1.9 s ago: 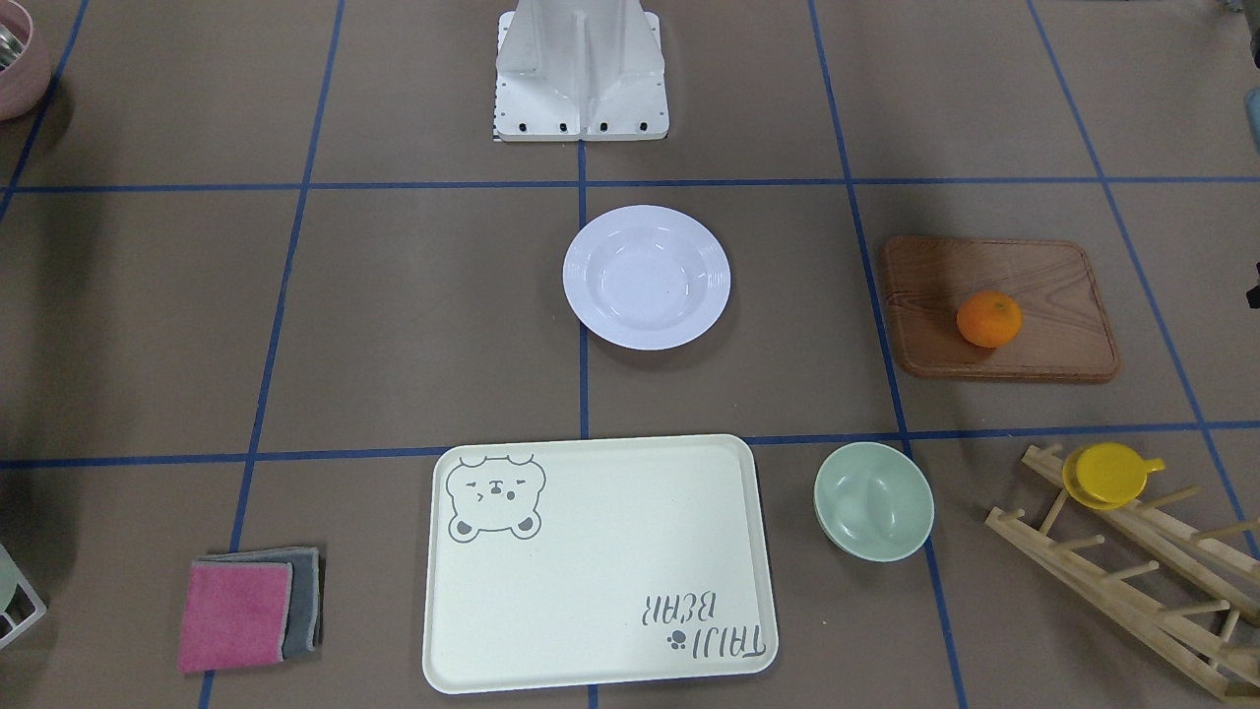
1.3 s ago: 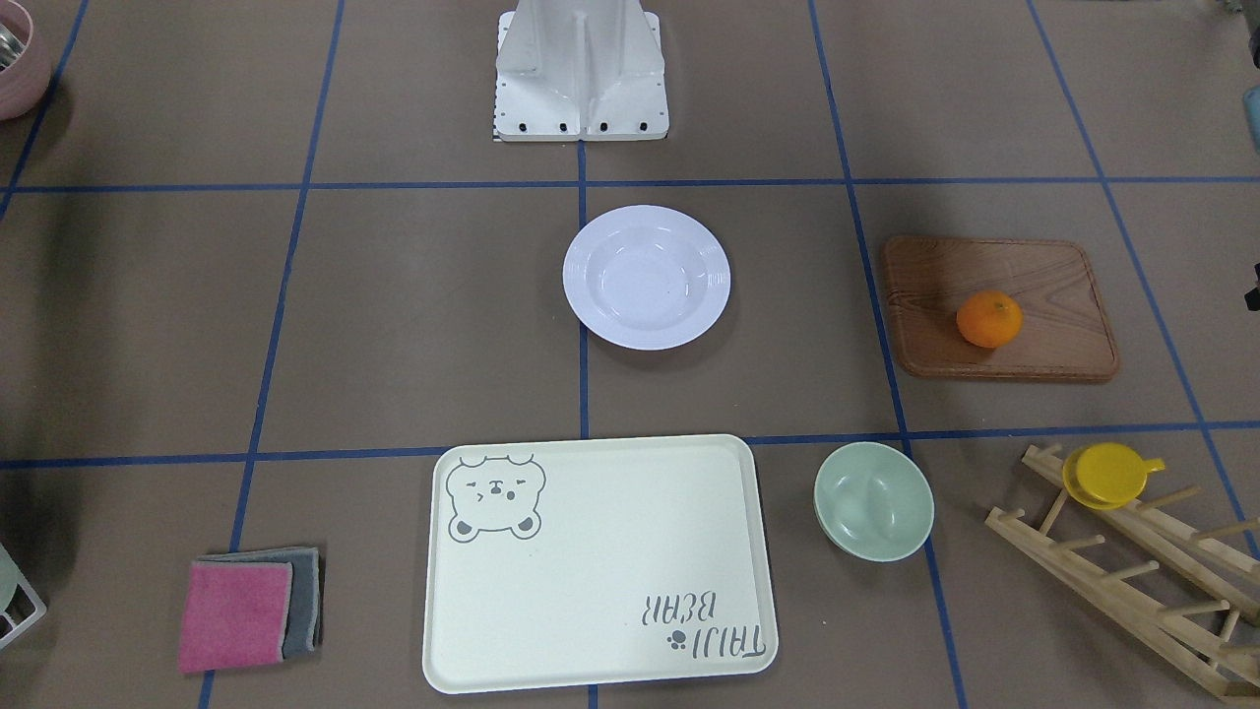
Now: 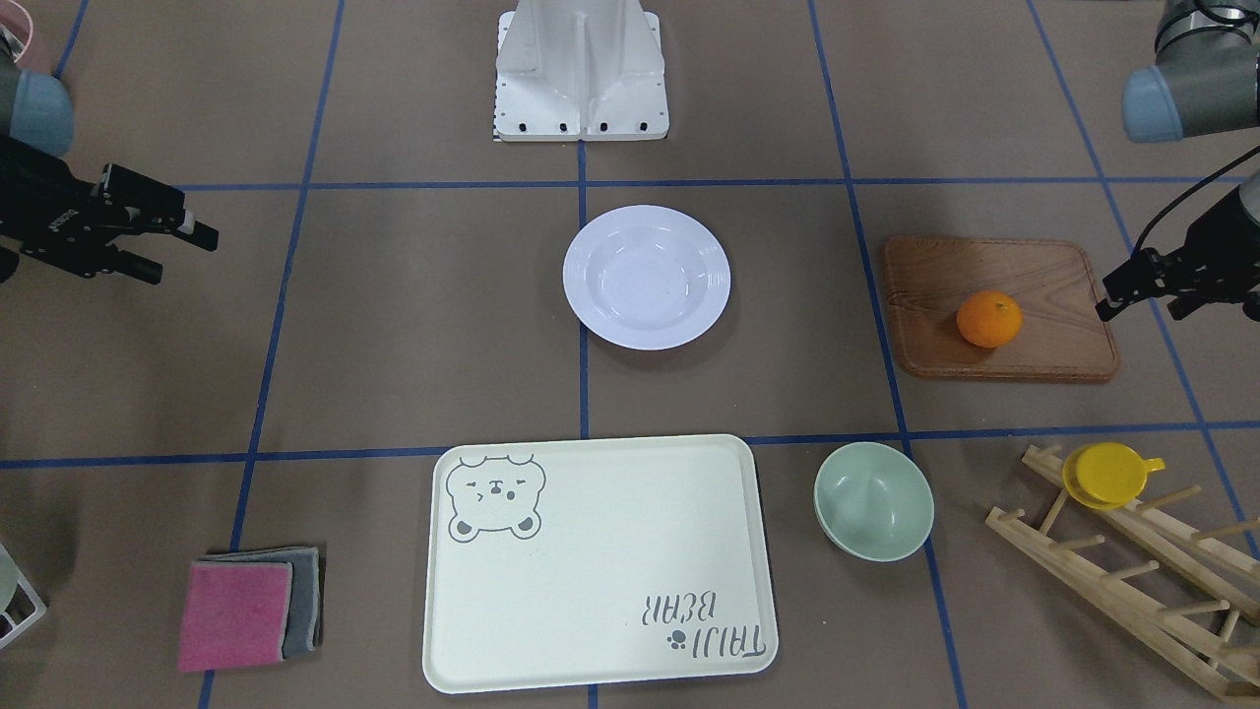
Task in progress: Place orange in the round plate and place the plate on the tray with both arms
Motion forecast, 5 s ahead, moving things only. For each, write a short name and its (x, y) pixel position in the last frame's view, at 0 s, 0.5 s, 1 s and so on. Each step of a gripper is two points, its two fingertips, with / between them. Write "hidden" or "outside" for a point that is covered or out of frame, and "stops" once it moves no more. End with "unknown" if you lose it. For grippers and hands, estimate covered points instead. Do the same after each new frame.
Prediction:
orange: (988, 319) (988, 319) (988, 319) (988, 319) (988, 319) (972, 324) (921, 318) (802, 281) (683, 244) (657, 274) (637, 295)
robot's left gripper: (1173, 314)/(1105, 315) (1135, 307)/(1069, 309) (1048, 300)/(985, 305) (1032, 305)/(971, 310) (1022, 316)/(963, 321) (1007, 322)/(957, 326) (941, 323)/(891, 330) (796, 288)/(743, 297) (711, 244)/(658, 249) (700, 235)/(640, 237) (700, 228)/(639, 230)
robot's right gripper: (214, 244)/(161, 277) (369, 224)/(329, 252) (418, 212)/(383, 240) (430, 214)/(395, 241) (436, 214)/(400, 241) (441, 214)/(406, 242) (488, 202)/(455, 232) (541, 197)/(513, 230) (550, 212)/(521, 245) (570, 232)/(535, 264) (582, 250)/(546, 277)

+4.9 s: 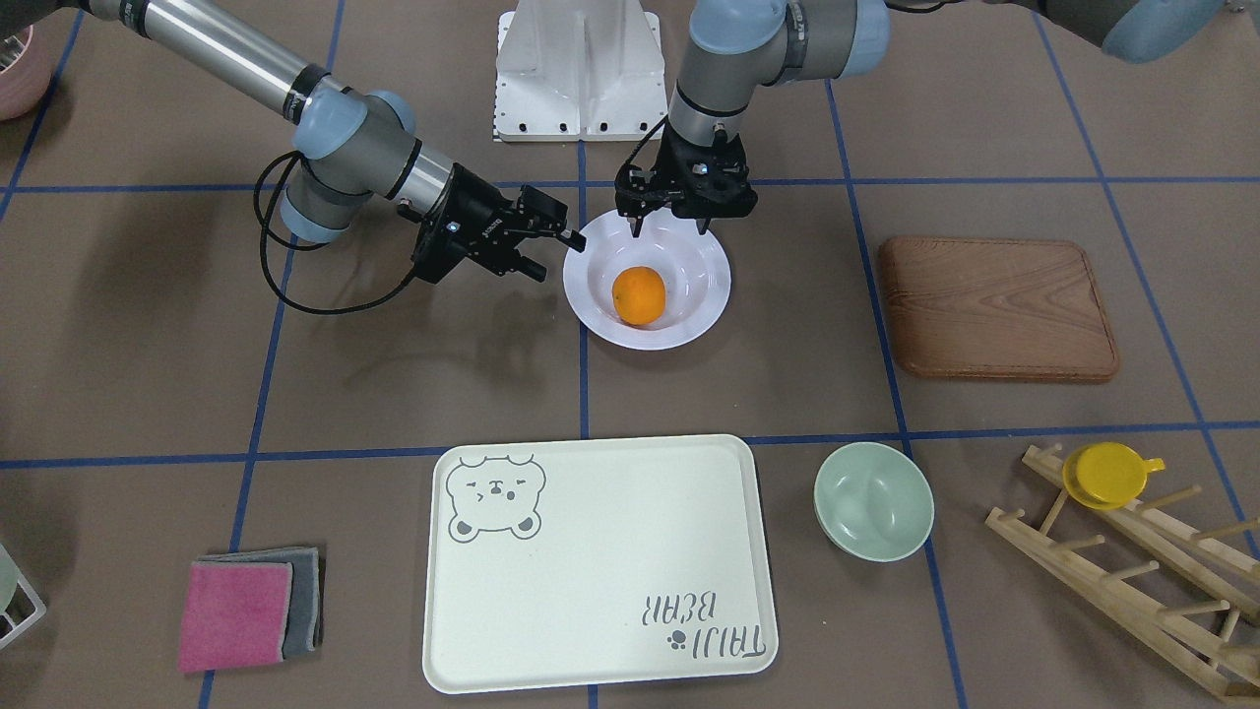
orange: (638, 295) (635, 293) (632, 291) (659, 291) (686, 290) (693, 319) (675, 388) (642, 454) (608, 521) (598, 540) (597, 541)
white round plate: (646, 278) (646, 278) (646, 278) (657, 275) (669, 273) (666, 304) (644, 378) (613, 440) (582, 502) (574, 520) (575, 520)
robot's left gripper: (699, 231)/(639, 233) (703, 225)/(641, 226) (708, 224)/(646, 224) (724, 226)/(661, 225) (740, 227)/(676, 224) (781, 224)/(715, 220) (875, 255)/(805, 248) (928, 268)/(856, 259) stops
robot's right gripper: (581, 246)/(544, 275) (592, 248)/(556, 275) (607, 245)/(572, 272) (616, 246)/(596, 262) (614, 247)/(610, 251) (617, 251)/(616, 252) (578, 325)/(577, 326) (546, 413)/(545, 413) (531, 440)/(530, 440) (543, 442)/(543, 442) (543, 449)/(529, 445)

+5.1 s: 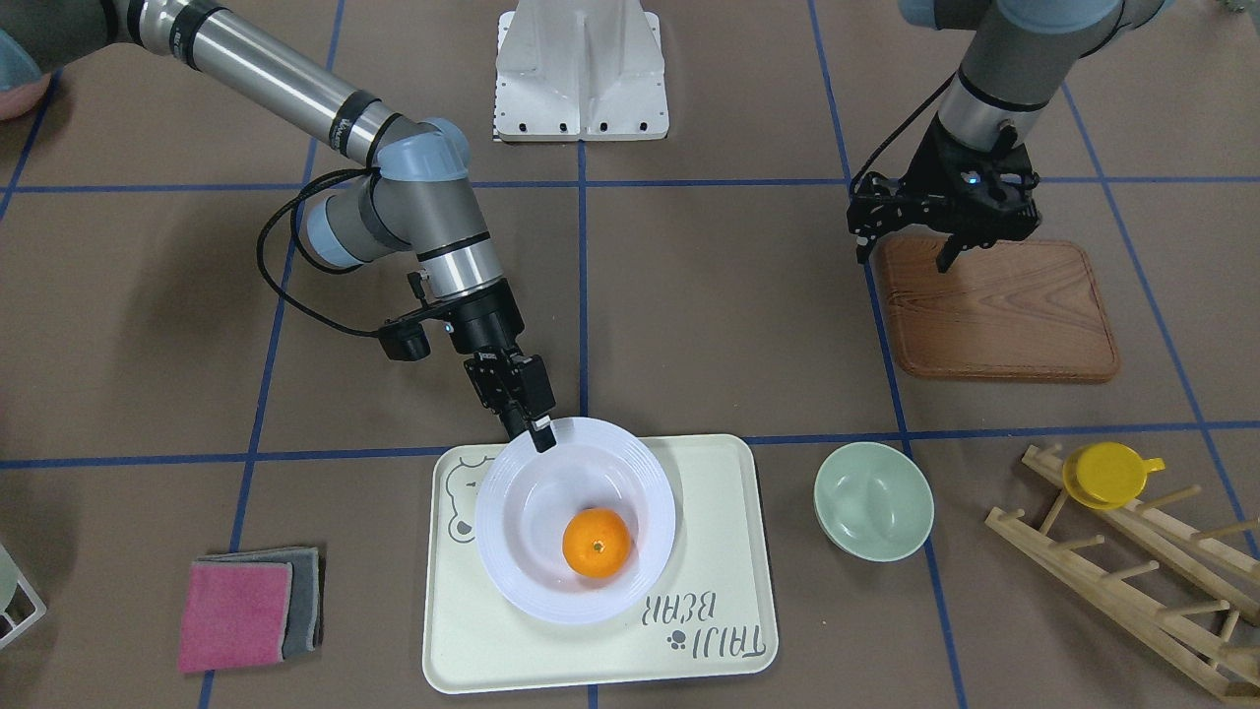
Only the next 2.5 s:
orange: (596, 542) (595, 530) (593, 519) stops
robot's left gripper: (937, 268)/(863, 259) (942, 268)/(869, 259) (1014, 278)/(938, 262) (1209, 309)/(1124, 282) outside/(1258, 293) outside
robot's right gripper: (546, 447)/(521, 441) (505, 428)/(439, 422) (360, 421)/(270, 425) (146, 408)/(32, 425) outside outside

